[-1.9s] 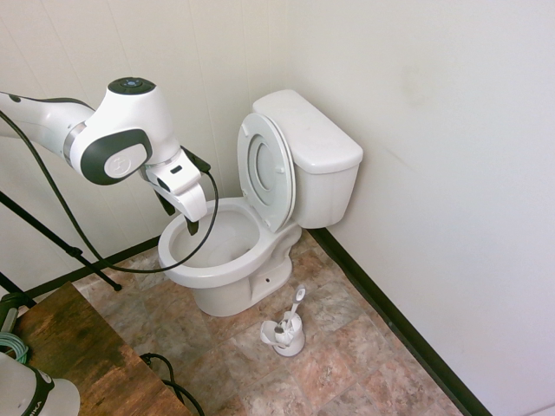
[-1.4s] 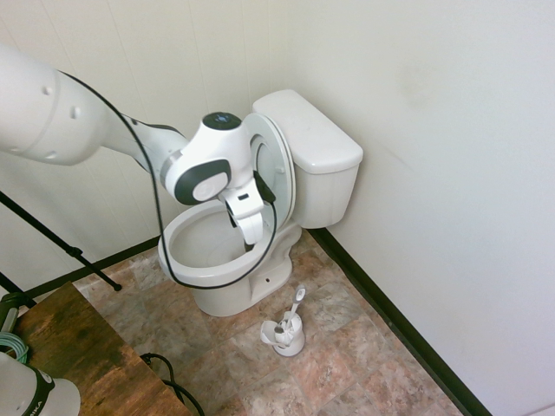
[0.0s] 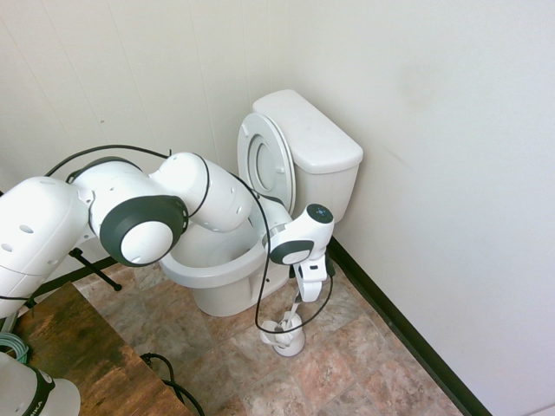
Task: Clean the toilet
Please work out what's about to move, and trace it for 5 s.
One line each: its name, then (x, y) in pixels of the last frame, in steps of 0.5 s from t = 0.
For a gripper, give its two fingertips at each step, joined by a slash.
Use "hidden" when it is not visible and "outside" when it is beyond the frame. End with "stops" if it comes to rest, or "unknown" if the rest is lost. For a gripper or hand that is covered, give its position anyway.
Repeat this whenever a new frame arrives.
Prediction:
white toilet brush: (289, 321) (289, 321) (289, 321) (289, 321) (289, 321) (289, 324) (285, 327) (277, 313) (261, 283) (232, 254) (196, 234)
robot gripper: (297, 302)/(291, 277) (301, 306)/(294, 283) (304, 309)/(296, 288) (302, 305)/(297, 292) (301, 303)/(298, 296) (298, 310)/(295, 303) (286, 319)/(284, 313) (273, 303)/(272, 297) (251, 267)/(251, 261) (212, 230)/(214, 225) (170, 204)/(173, 200)

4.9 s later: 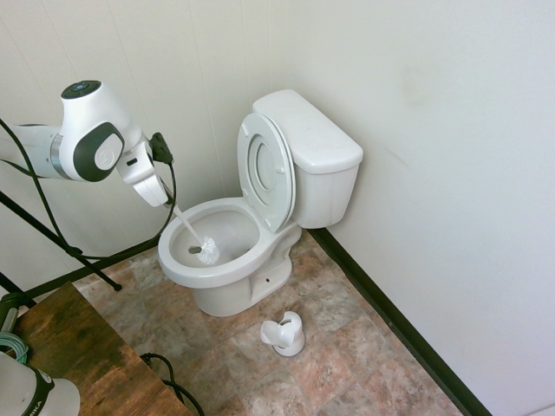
white toilet brush: (196, 236) (197, 226) (211, 220) (222, 221) (226, 221) (225, 221) (211, 227) (205, 244) (224, 247) (229, 233) (226, 220)
robot gripper: (170, 205)/(173, 201) (170, 197)/(173, 193) (187, 188)/(189, 184) (202, 189)/(204, 186) (208, 190)/(210, 187) (205, 190)/(207, 187) (186, 197)/(188, 193) (180, 217)/(182, 212) (204, 221)/(207, 217) (211, 202)/(213, 199) (203, 188)/(206, 185)

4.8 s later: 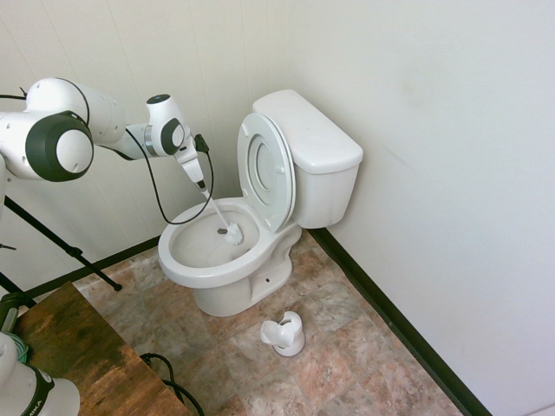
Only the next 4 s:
white toilet brush: (224, 221) (229, 220) (234, 218) (239, 219) (250, 251) (260, 284) (269, 313) (274, 317) (277, 321)
robot gripper: (203, 190)/(206, 186) (204, 186)/(208, 182) (206, 182)/(210, 178) (209, 181)/(213, 177) (228, 220)/(231, 215) (247, 259)/(249, 254) (265, 294)/(265, 288) (272, 300)/(272, 294) (277, 304)/(277, 298)

